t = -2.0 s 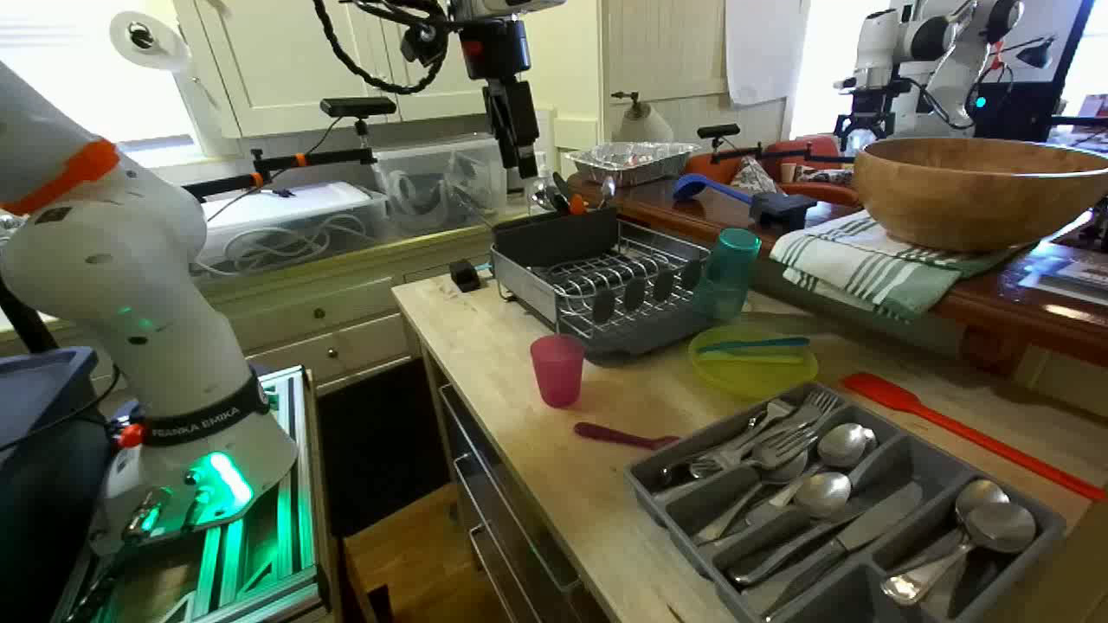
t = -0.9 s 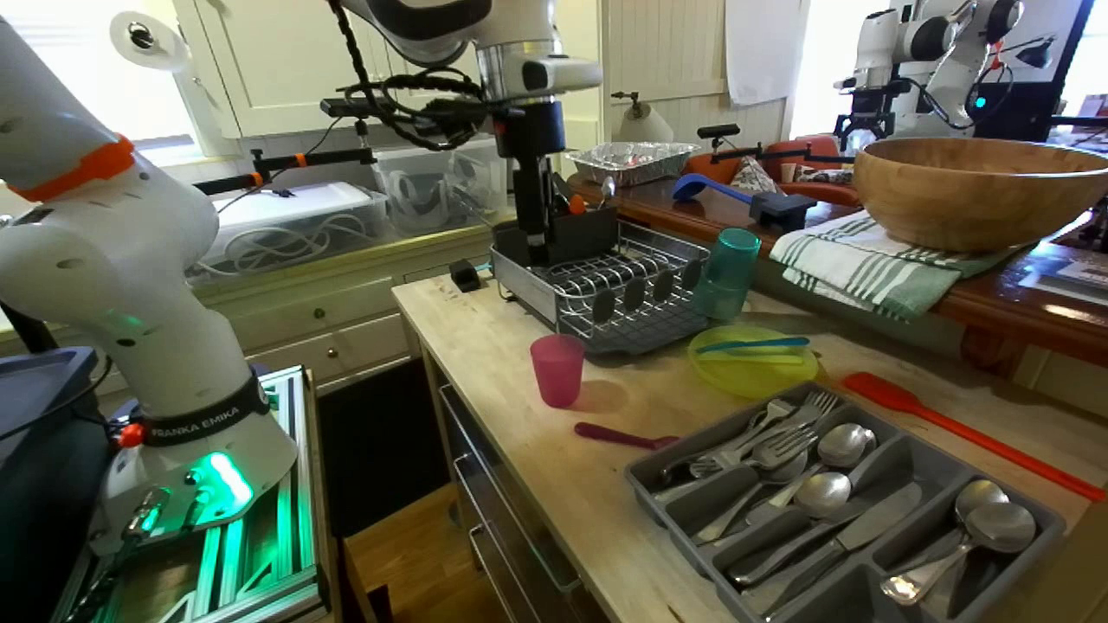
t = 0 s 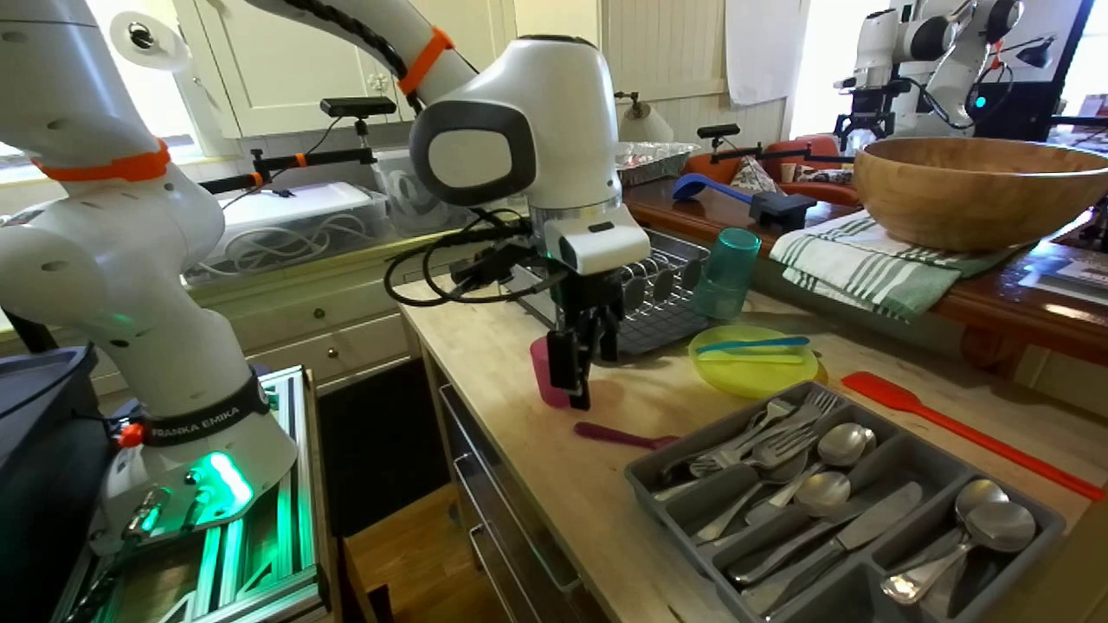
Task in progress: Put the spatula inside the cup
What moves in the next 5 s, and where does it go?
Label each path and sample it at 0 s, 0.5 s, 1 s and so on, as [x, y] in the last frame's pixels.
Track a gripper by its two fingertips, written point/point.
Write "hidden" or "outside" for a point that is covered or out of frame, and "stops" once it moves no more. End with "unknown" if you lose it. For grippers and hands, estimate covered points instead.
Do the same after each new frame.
magenta plastic spatula: [634, 440] [634, 440] [634, 440] [634, 439] [636, 437] [638, 435] [644, 408] [647, 368] [590, 311] [522, 274] [503, 278]
gripper: [582, 406]/[609, 363] [586, 412]/[612, 368] [588, 436]/[616, 391] [600, 452]/[624, 406] [613, 450]/[626, 423] [622, 438]/[625, 429] [627, 424]/[629, 415] [633, 378]/[633, 369] [585, 318]/[583, 310] [509, 276]/[506, 269] [492, 281]/[490, 273]

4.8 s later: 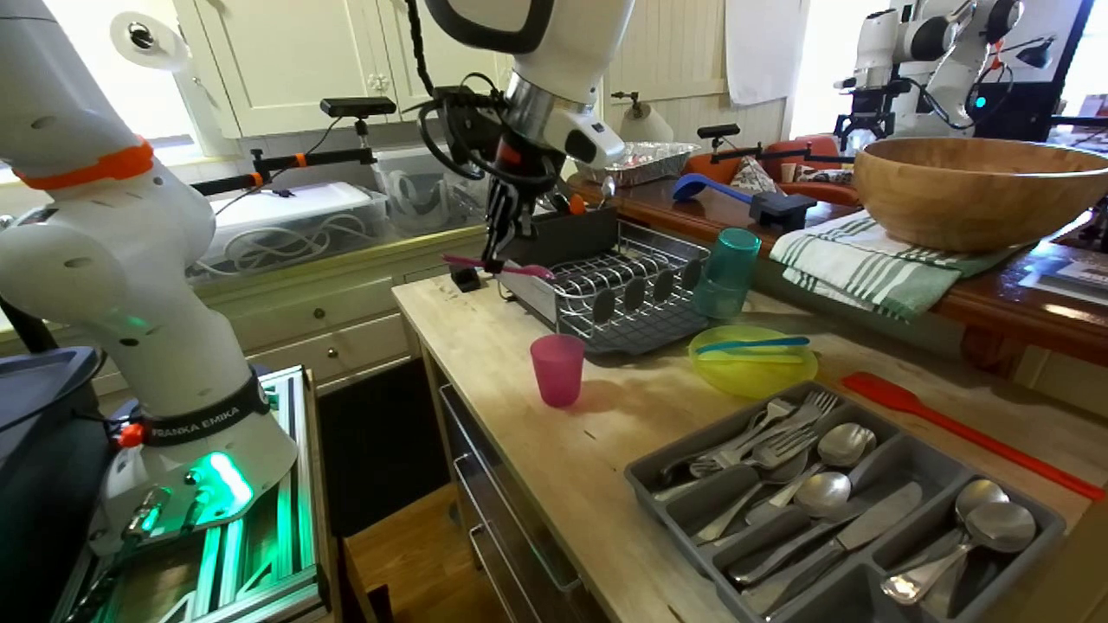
magenta plastic spatula: [500, 267] [507, 294] [517, 310] [525, 322] [531, 331] [534, 340] [539, 356] stops
gripper: [491, 273]/[489, 265] [501, 299]/[499, 290] [510, 319]/[509, 309] [519, 329]/[518, 320] [523, 336]/[522, 327] [527, 346]/[526, 337] [535, 356]/[531, 326] [544, 357]/[537, 312] [562, 345]/[550, 302] [567, 323]/[551, 283] [556, 313]/[539, 276]

